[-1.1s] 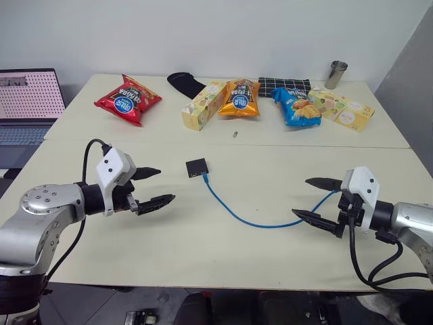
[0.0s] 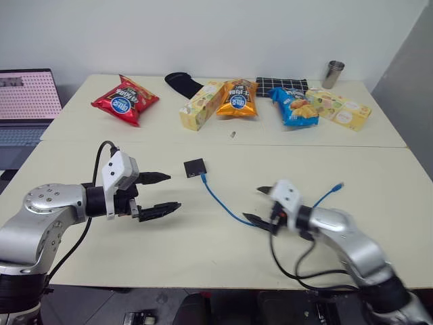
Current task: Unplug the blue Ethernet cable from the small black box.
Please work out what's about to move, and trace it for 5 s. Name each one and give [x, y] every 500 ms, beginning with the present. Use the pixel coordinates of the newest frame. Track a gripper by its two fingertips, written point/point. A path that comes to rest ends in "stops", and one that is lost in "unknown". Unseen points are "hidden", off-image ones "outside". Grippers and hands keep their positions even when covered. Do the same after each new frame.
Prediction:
small black box: [196, 168] [213, 177] [236, 187] [243, 190] [242, 191] [239, 191] [223, 191] [218, 188] [221, 190] [227, 195] [227, 198]
blue Ethernet cable: [269, 209] [292, 209] [321, 209] [327, 209] [327, 208] [325, 204] [313, 189] [309, 187] [310, 188] [314, 191] [315, 192]
left gripper: [170, 177]/[181, 204] [177, 179]/[186, 207] [182, 181]/[190, 209] [191, 187]/[198, 215] [199, 191]/[206, 218] [208, 186]/[217, 204] [221, 184]/[225, 196] [221, 185]/[222, 191] [224, 187]/[225, 193] [230, 192]/[230, 199] [230, 195]/[230, 202]
right gripper: [256, 189]/[242, 213] [259, 198]/[249, 213] [284, 207]/[281, 212] [280, 202]/[275, 209] [264, 188]/[255, 200] [255, 189]/[254, 194] [239, 180]/[239, 184] [234, 176]/[234, 183] [237, 173]/[235, 190] [242, 176]/[237, 201] [242, 186]/[237, 204]

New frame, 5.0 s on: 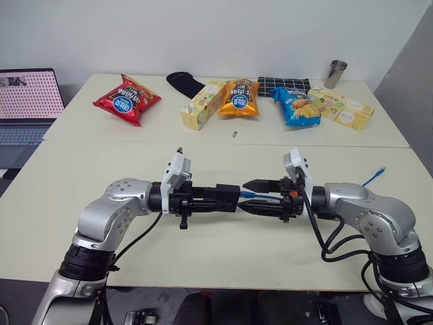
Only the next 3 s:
small black box: [227, 198] [227, 202] [217, 199] [204, 190] [198, 154] [181, 160] [183, 160]
blue Ethernet cable: [315, 192] [315, 195] [323, 194] [338, 190] stops
left gripper: [230, 195]/[230, 202] [230, 199]/[229, 206] [220, 196]/[220, 203] [207, 186]/[208, 193] [198, 152]/[202, 158] [177, 160]/[194, 167] [154, 175]/[168, 188]
right gripper: [242, 186]/[237, 204] [241, 196]/[240, 202] [258, 184]/[256, 189] [288, 160]/[285, 164] [252, 164]/[243, 188] [254, 152]/[241, 173] [282, 163]/[268, 181]

